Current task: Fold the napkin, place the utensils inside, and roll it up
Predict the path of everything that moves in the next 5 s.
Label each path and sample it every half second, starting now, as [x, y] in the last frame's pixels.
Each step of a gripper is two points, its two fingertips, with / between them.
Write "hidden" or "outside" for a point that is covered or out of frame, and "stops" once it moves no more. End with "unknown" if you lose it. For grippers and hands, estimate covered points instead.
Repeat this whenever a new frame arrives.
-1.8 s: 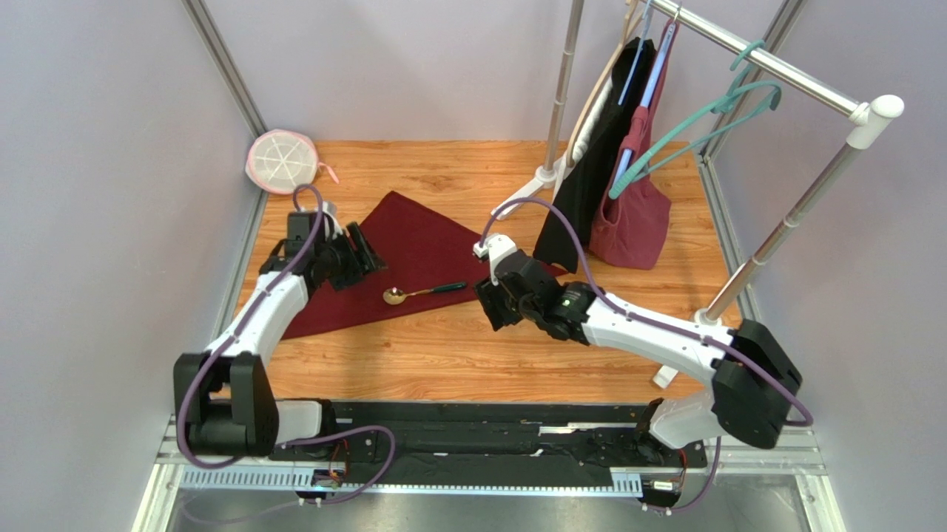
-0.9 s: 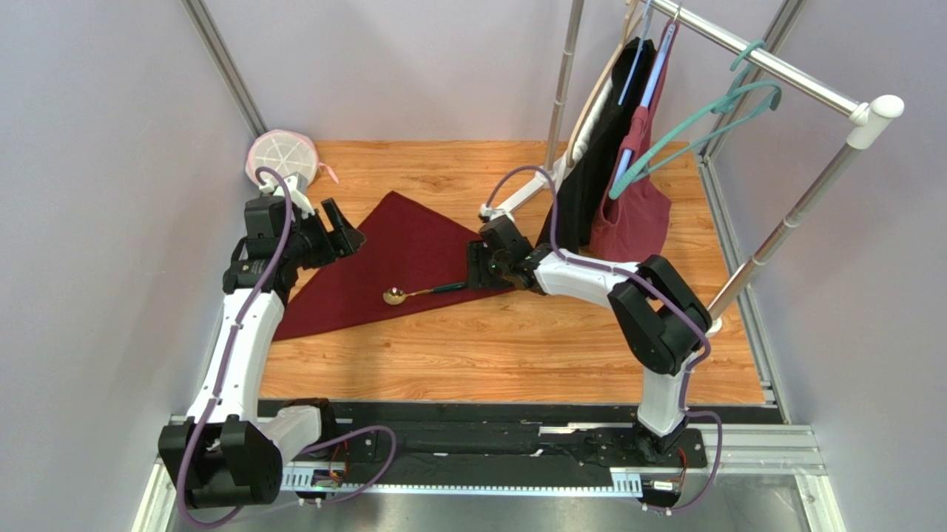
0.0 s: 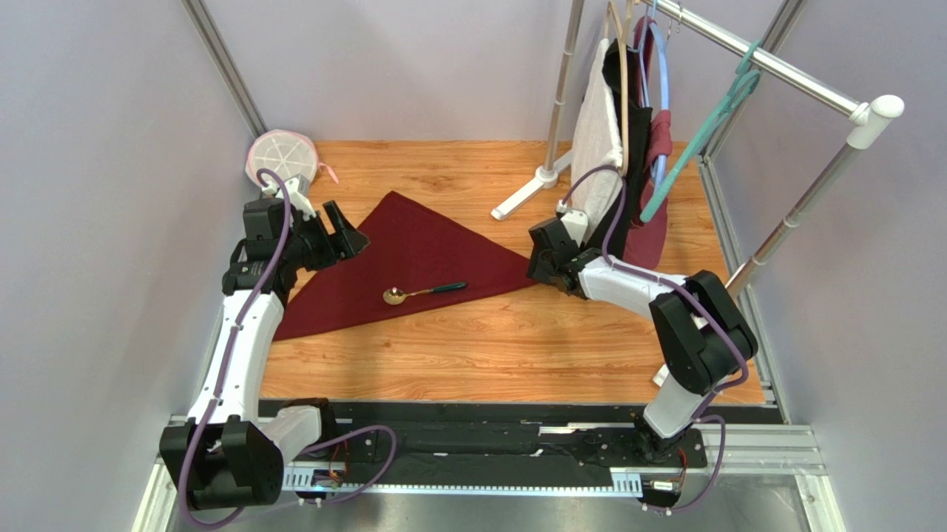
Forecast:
dark red napkin: [402, 272] [402, 272] [404, 272] [404, 272] [404, 272] [400, 272] [390, 270] stops
white cloth on wooden hanger: [599, 130] [607, 130] [607, 130] [607, 130] [607, 130] [597, 137] [572, 135] [569, 133] [578, 132] stops
black garment on hanger: [623, 152] [630, 152] [633, 152] [632, 152] [630, 152] [620, 156] [599, 159] [589, 160] [592, 159] stops
left gripper: [351, 256]/[368, 242] [352, 257]/[370, 242] [354, 257]/[371, 244] [354, 259]/[373, 244] [354, 259]/[373, 244] [354, 253]/[373, 240] [347, 253]/[366, 238] [342, 251]/[361, 236] [340, 250]/[360, 236] [340, 250]/[360, 236] [323, 267]/[342, 253]
right gripper: [530, 267]/[533, 279] [541, 266]/[544, 276] [547, 270]/[550, 279] [547, 269]/[550, 275] [545, 268]/[548, 273] [500, 256]/[503, 262] [425, 264]/[428, 270] [396, 274]/[399, 280] [384, 280]/[387, 286] [373, 292]/[379, 302] [379, 294]/[393, 307]

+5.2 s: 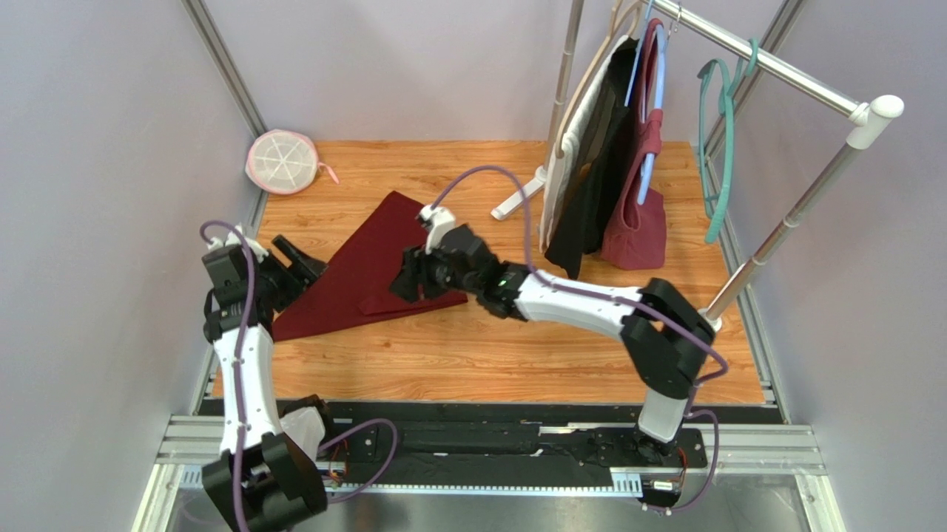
dark red napkin: [383, 272] [383, 272] [383, 272] [383, 272] [383, 272] [383, 272] [387, 270] [394, 266] [404, 262] stops
black garment on hanger: [596, 158] [602, 156] [603, 155] [602, 155] [602, 155] [603, 155] [608, 154] stops
left gripper: [308, 282]/[326, 267] [282, 326]/[291, 306] [265, 343]/[266, 322] [264, 344]/[263, 325] [265, 342]/[262, 330] [264, 339]/[261, 331] [291, 309]/[291, 302] [335, 270]/[338, 264] [395, 246]/[397, 241] [425, 254]/[427, 248] [436, 275]/[439, 269]
right gripper: [391, 287]/[410, 301] [450, 246]/[470, 261] [466, 240]/[488, 253] [468, 241]/[489, 254] [470, 242]/[491, 254] [471, 242]/[492, 255] [478, 248]/[499, 261] [486, 256]/[507, 267] [491, 261]/[512, 274] stops

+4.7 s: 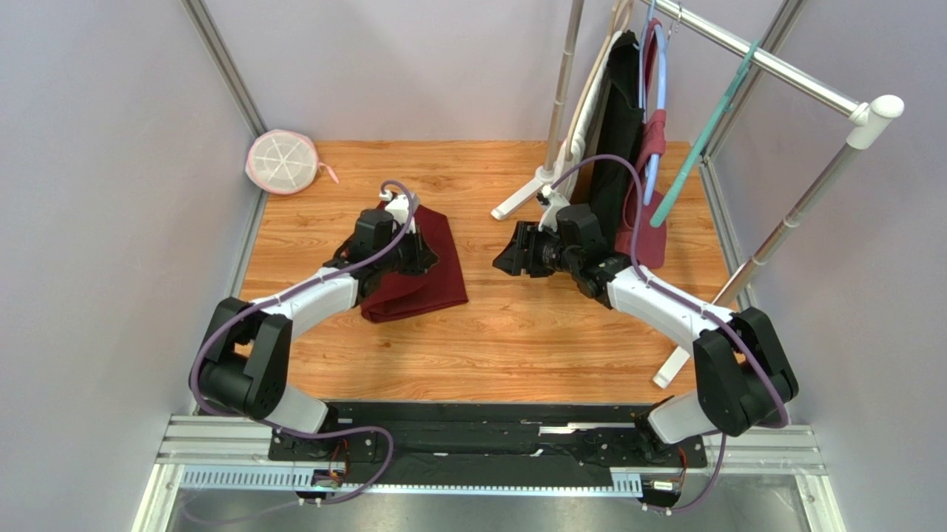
left gripper: [434, 265]/[436, 259] [439, 284]/[442, 278] [444, 295]/[451, 281] [425, 288]/[438, 276] [375, 313]/[389, 301] [365, 321]/[376, 311] stops
right gripper: [493, 263]/[513, 276] [493, 263]/[513, 276] [492, 265]/[512, 278] [480, 283]/[499, 292] [456, 290]/[473, 296] [445, 292]/[462, 296] [444, 293]/[459, 296] [448, 293]/[461, 297] [452, 292]/[462, 297] stops

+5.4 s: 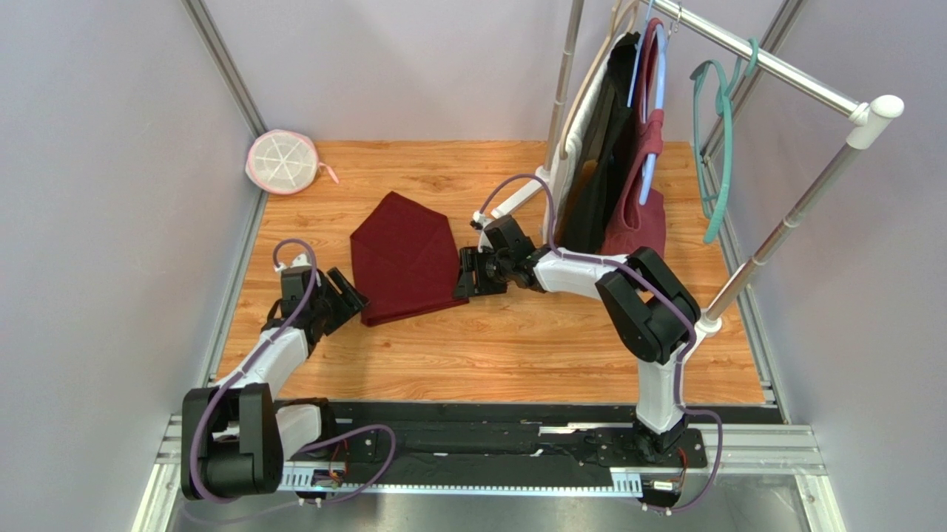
dark red napkin: [407, 262] [407, 262] [425, 271] [429, 273] [429, 273] [429, 273] [429, 273] [430, 271] [431, 270] [431, 272] [431, 283]
left gripper: [352, 315]/[367, 303] [354, 315]/[370, 301] [359, 318]/[377, 304] [373, 323]/[387, 312] [380, 320]/[390, 312] [383, 318]/[389, 312] [383, 316]/[388, 312] [382, 312]/[386, 308] [378, 311]/[383, 306] [377, 310]/[382, 306] [362, 291]/[379, 279]
right gripper: [456, 293]/[469, 299] [462, 293]/[468, 297] [480, 307]/[485, 313] [484, 310]/[488, 316] [484, 310]/[488, 316] [481, 309]/[487, 316] [462, 302]/[479, 317] [428, 328]/[458, 349] [411, 333]/[425, 347] [408, 341]/[414, 351] [407, 339]/[413, 348]

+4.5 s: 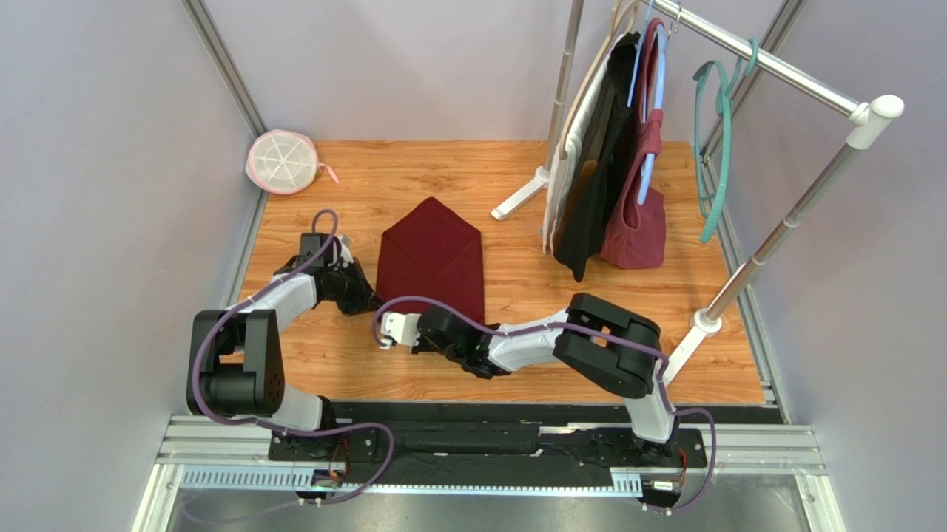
left gripper: [377, 310]/[382, 306] [361, 290]/[379, 277] [361, 307]/[379, 291] [384, 309]/[403, 292] [399, 320]/[420, 305] [400, 320]/[420, 306] [386, 315]/[403, 305] [390, 318]/[404, 306] [396, 316]/[408, 307] [397, 313]/[401, 309] [388, 313]/[393, 309]
right gripper: [408, 341]/[414, 352] [407, 338]/[413, 347] [432, 315]/[442, 318] [433, 324]/[440, 326] [435, 319]/[441, 321] [438, 313]/[444, 315] [438, 312]/[444, 313] [438, 312]/[444, 313] [438, 312]/[444, 313] [438, 312]/[444, 313] [438, 305]/[448, 306]

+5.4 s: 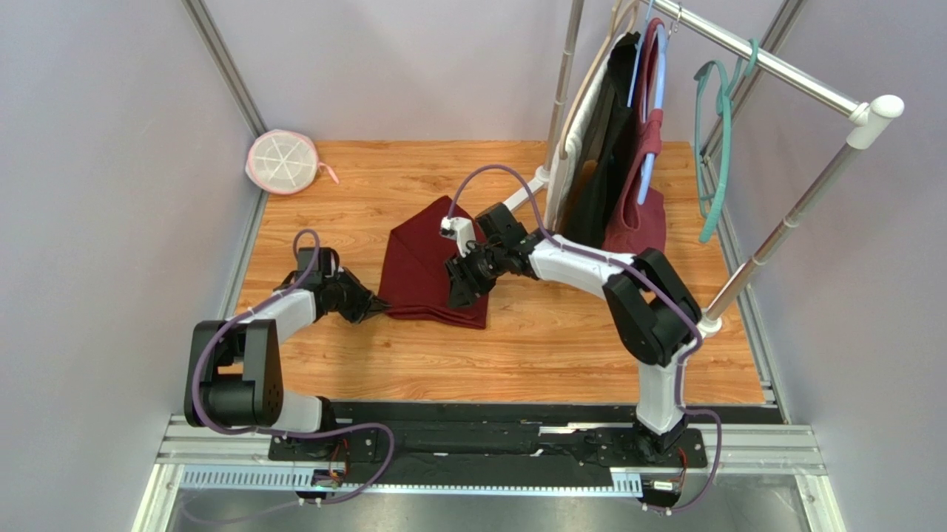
left gripper: [385, 309]/[389, 304] [385, 309]/[389, 304] [386, 310]/[391, 306] [379, 308]/[385, 303] [361, 296]/[375, 284] [365, 301]/[383, 287] [388, 318]/[406, 305] [406, 324]/[425, 314] [415, 318]/[434, 308] [417, 310]/[436, 299] [416, 304]/[436, 294]
right gripper: [451, 304]/[471, 306] [422, 315]/[448, 334] [414, 326]/[448, 341] [418, 326]/[431, 332] [432, 324]/[441, 327] [438, 322]/[445, 324] [437, 320]/[443, 321] [436, 318]/[442, 320] [436, 318]/[442, 319] [436, 316]/[445, 317] [436, 309]/[460, 309]

